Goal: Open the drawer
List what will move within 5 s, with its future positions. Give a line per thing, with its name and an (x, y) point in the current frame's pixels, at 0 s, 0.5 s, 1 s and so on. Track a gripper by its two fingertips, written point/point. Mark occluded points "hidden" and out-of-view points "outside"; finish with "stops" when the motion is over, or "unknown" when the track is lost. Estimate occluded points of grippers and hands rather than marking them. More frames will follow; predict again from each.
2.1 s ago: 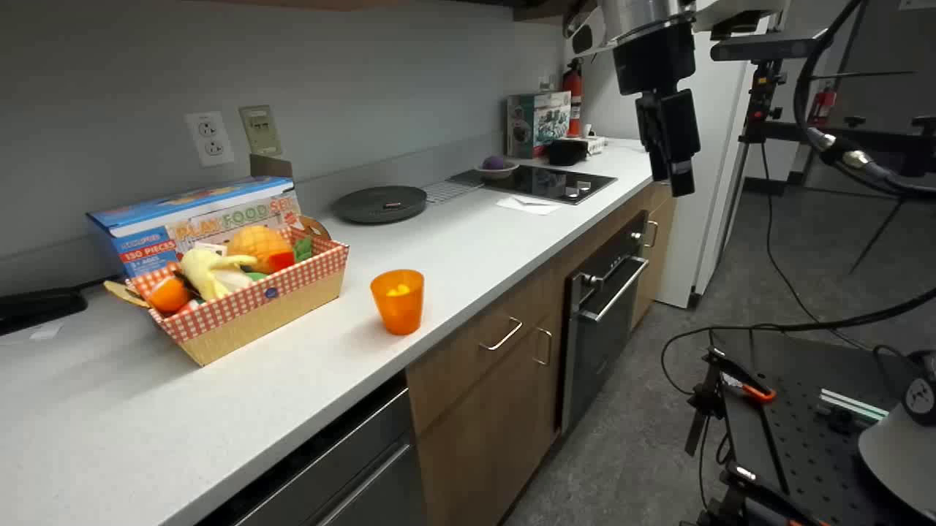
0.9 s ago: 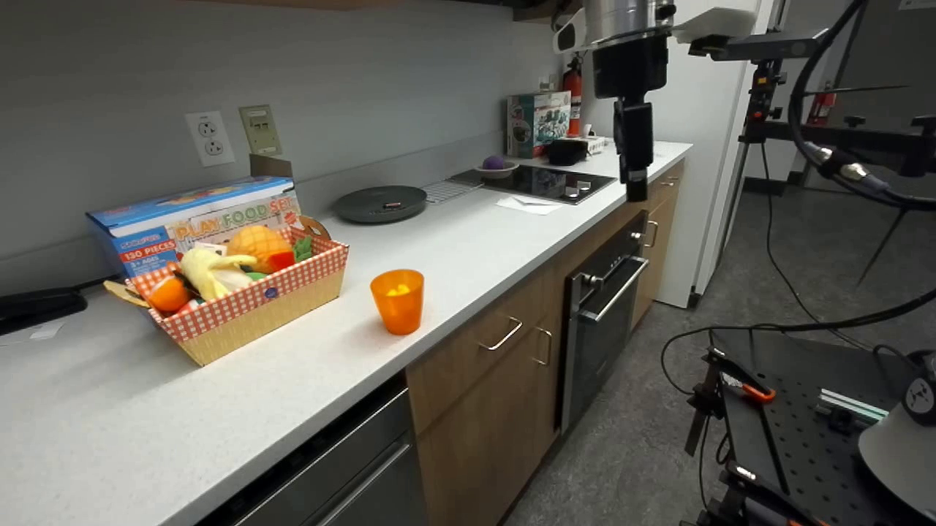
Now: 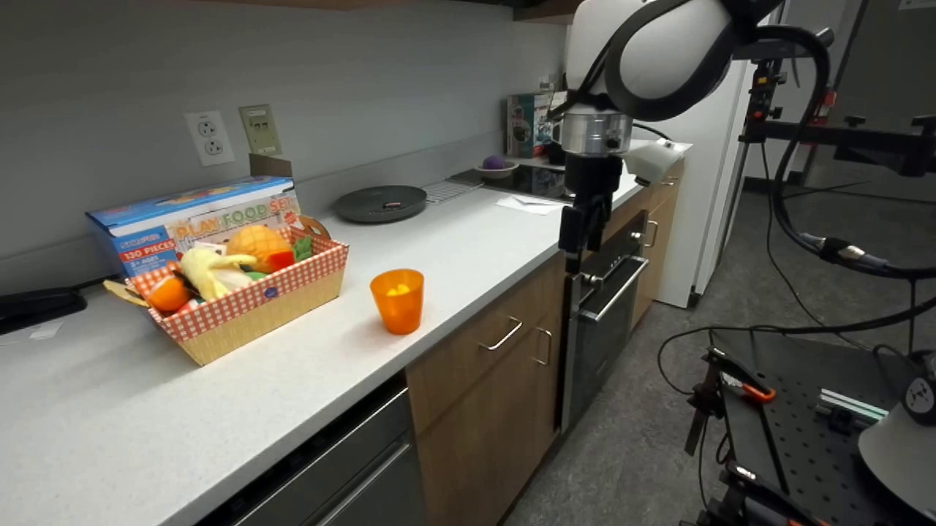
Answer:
gripper: (593, 249)/(574, 270) (590, 265)/(568, 284) (590, 267)/(567, 286) (588, 297)/(558, 312) (568, 309)/(531, 314) (553, 318)/(515, 317) (551, 336)/(513, 335) (545, 337)/(507, 333) (546, 341)/(508, 334) (547, 343)/(509, 335) (556, 350)/(517, 342)

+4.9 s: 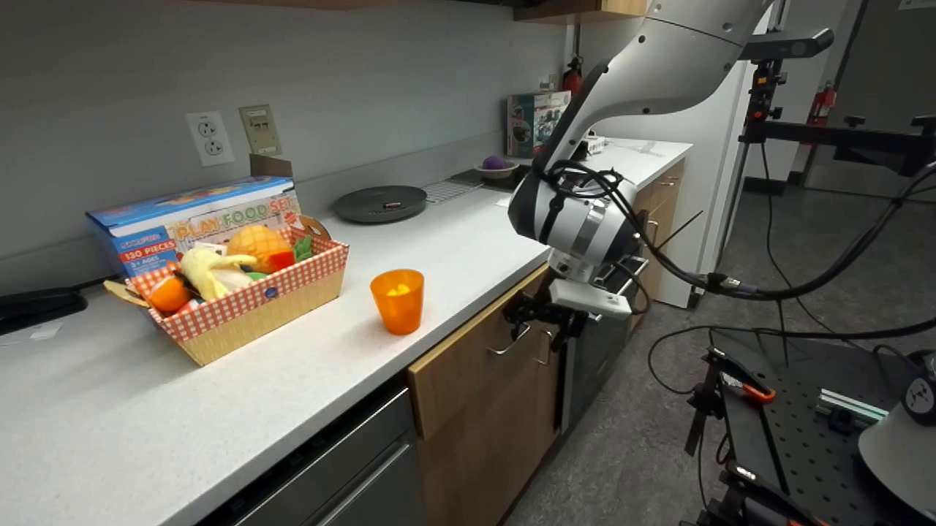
wooden drawer with metal handle: (484, 348) (493, 357) (506, 365) stops
gripper: (553, 349)/(514, 341) (579, 359)/(538, 351) (654, 379)/(612, 381) (678, 372)/(638, 384) (675, 355)/(646, 381) (675, 345)/(654, 376) (674, 345)/(653, 376) (660, 327)/(638, 357) (629, 285)/(605, 310) (618, 263)/(591, 285) (607, 259)/(581, 282)

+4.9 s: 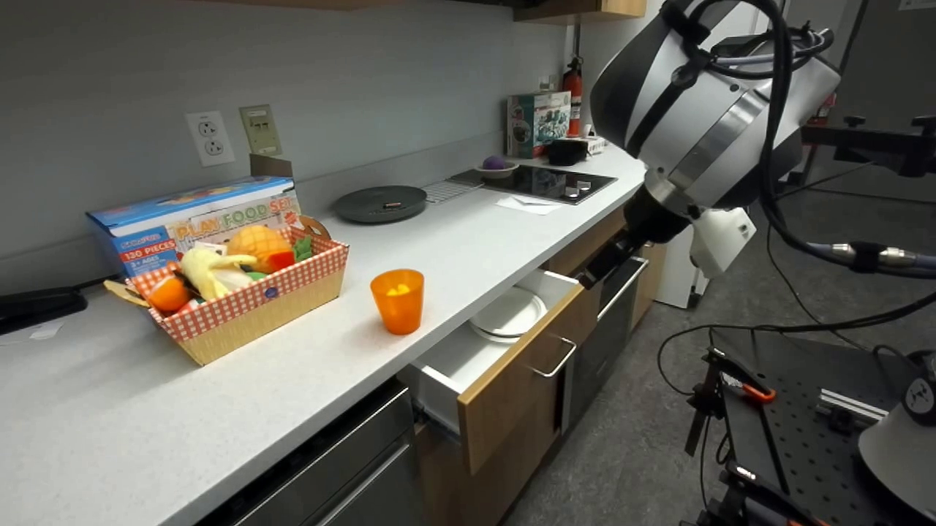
wooden drawer with metal handle: (506, 365) (506, 365) (506, 365) (506, 365) (509, 368) (521, 378) (541, 392) stops
gripper: (611, 261)/(585, 283) (567, 258)/(541, 281) (545, 290)/(520, 314) (536, 313)/(510, 338) (539, 317)/(513, 342) (571, 332)/(547, 360) (614, 345)/(597, 381) (595, 300)/(575, 333) (584, 270)/(561, 300) stops

